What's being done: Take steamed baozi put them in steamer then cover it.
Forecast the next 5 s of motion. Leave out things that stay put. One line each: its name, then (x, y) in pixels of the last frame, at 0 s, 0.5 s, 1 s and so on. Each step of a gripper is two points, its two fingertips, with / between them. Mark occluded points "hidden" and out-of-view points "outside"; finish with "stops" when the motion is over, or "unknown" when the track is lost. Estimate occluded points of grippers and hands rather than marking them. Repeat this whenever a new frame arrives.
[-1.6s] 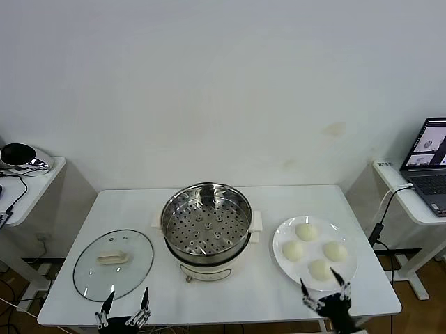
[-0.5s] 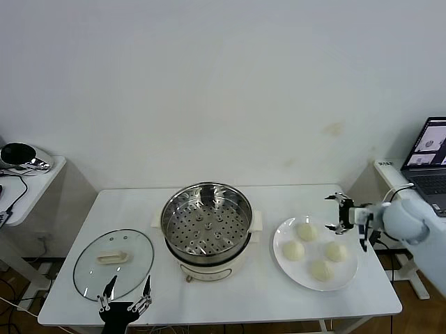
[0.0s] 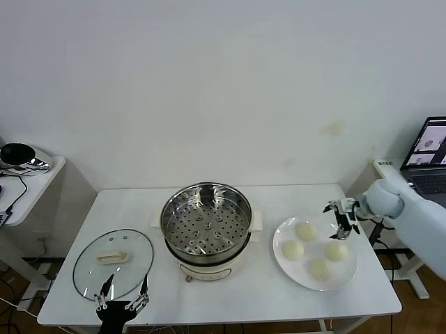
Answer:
white baozi: (307, 232) (307, 232) (307, 232) (305, 231) (304, 219) (284, 194) (240, 179) (216, 194) (207, 202) stops
left gripper: (114, 273)/(147, 273) (112, 274)/(145, 273) (110, 274)/(143, 274) (109, 274)/(142, 274) (110, 274)/(143, 274) (110, 271)/(143, 272) (107, 270)/(140, 271) (103, 271)/(137, 271) (102, 271)/(135, 270) (101, 270)/(135, 269) (104, 267)/(138, 267)
right gripper: (329, 237)/(323, 212) (321, 239)/(314, 216) (313, 240)/(305, 219) (308, 239)/(302, 222) (307, 226)/(302, 212) (287, 201)/(279, 186) (246, 186)/(234, 172) (226, 198)/(208, 188) (221, 204)/(196, 195) (225, 200)/(194, 190) (251, 199)/(225, 181)

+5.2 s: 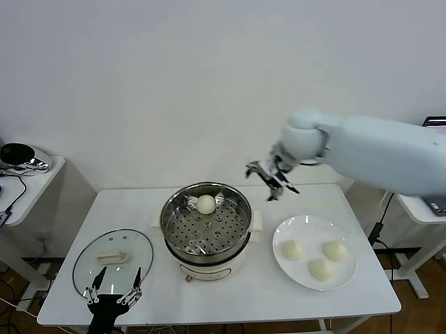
white baozi: (293, 250) (293, 250) (293, 250) (293, 250) (293, 250) (296, 246) (292, 221) (255, 197) (211, 202) (187, 216) (183, 220)
right gripper: (268, 200)/(246, 177) (308, 235)/(295, 208) (316, 261)/(305, 235) (304, 260)/(293, 236) (296, 259)/(288, 239) (297, 254)/(291, 238) (293, 229)/(288, 213) (259, 204)/(253, 188) (216, 209)/(208, 192) (191, 223)/(182, 206) (188, 226)/(176, 206)

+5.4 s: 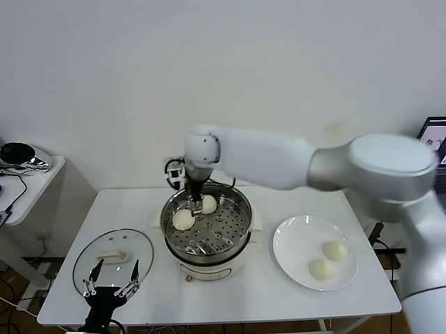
white baozi: (321, 270) (321, 270) (321, 270) (321, 270) (321, 270) (321, 270) (318, 248) (295, 210) (243, 194) (210, 219) (204, 236)
left gripper: (103, 258)/(138, 259) (105, 262)/(139, 263) (106, 266)/(141, 268) (108, 271)/(142, 272) (107, 271)/(141, 272) (107, 271)/(141, 273) (107, 270)/(141, 271) (105, 268)/(140, 269) (102, 267)/(137, 268) stops
right gripper: (195, 216)/(180, 194) (240, 232)/(226, 209) (285, 248)/(271, 223) (330, 264)/(317, 238) (328, 272)/(317, 249) (326, 280)/(317, 260) (322, 256)/(315, 240) (300, 217)/(292, 201) (251, 199)/(238, 184) (221, 221)/(202, 212) (217, 235)/(191, 231)

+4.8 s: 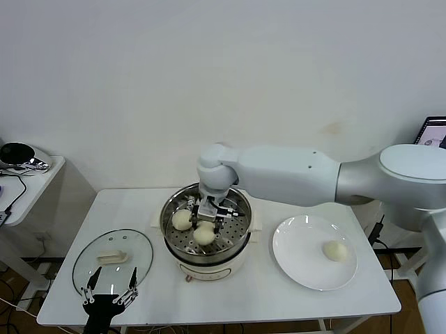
white baozi: (335, 250) (335, 250) (335, 250) (335, 250) (335, 250) (335, 250) (335, 250) (331, 238) (301, 198) (247, 195) (224, 202)
right gripper: (216, 233)/(194, 228) (219, 239)/(187, 236) (243, 219)/(213, 205) (307, 229)/(287, 208) (344, 247)/(330, 222) (344, 257)/(333, 233) (341, 260)/(333, 239) (336, 247)/(330, 229) (306, 207)/(300, 188) (253, 205)/(246, 185) (230, 212)/(223, 192)

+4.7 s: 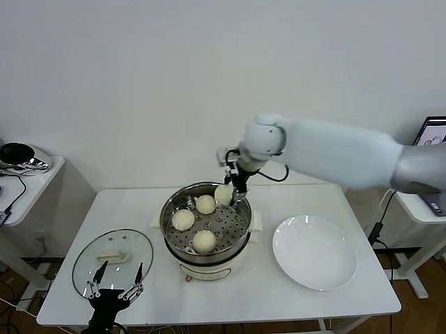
white baozi: (225, 194) (224, 207) (222, 218) stops
left gripper: (107, 260)/(142, 262) (107, 261)/(141, 263) (106, 261)/(140, 263) (103, 262)/(137, 263) (100, 263)/(134, 264) (94, 259)/(123, 265) (84, 250)/(100, 267) (94, 241)/(102, 258) (101, 236)/(105, 256) (107, 234)/(109, 256) (107, 243)/(109, 248)
right gripper: (231, 204)/(225, 184) (229, 218)/(222, 197) (229, 226)/(222, 203) (234, 207)/(237, 183) (238, 188)/(253, 163) (275, 190)/(299, 172) (358, 225)/(393, 224) (370, 243)/(406, 244) (370, 251)/(407, 254) (368, 255)/(405, 257) (363, 255)/(399, 257)

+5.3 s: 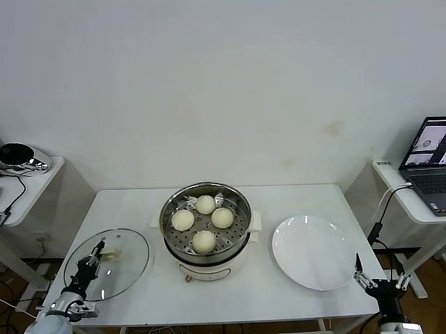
glass lid with cream handle: (107, 264) (89, 240) (112, 219) (154, 212) (189, 213) (199, 214) (202, 216) (206, 218) stops
left gripper: (105, 237)/(105, 243) (84, 212)/(86, 217) (109, 190)/(110, 195) (152, 183)/(153, 188) (187, 184)/(188, 189) (197, 186)/(198, 191) (200, 188)/(201, 193) (203, 191)/(205, 195) (198, 188)/(202, 204) (155, 203)/(180, 223) (114, 261)/(147, 264)
right gripper: (357, 253)/(394, 254) (348, 251)/(385, 252) (339, 250)/(375, 251) (332, 250)/(367, 249) (327, 250)/(361, 249) (326, 251)/(359, 249) (325, 251)/(358, 249) (324, 252)/(357, 249) (321, 253)/(355, 249) (316, 254)/(348, 249) (303, 265)/(334, 260)

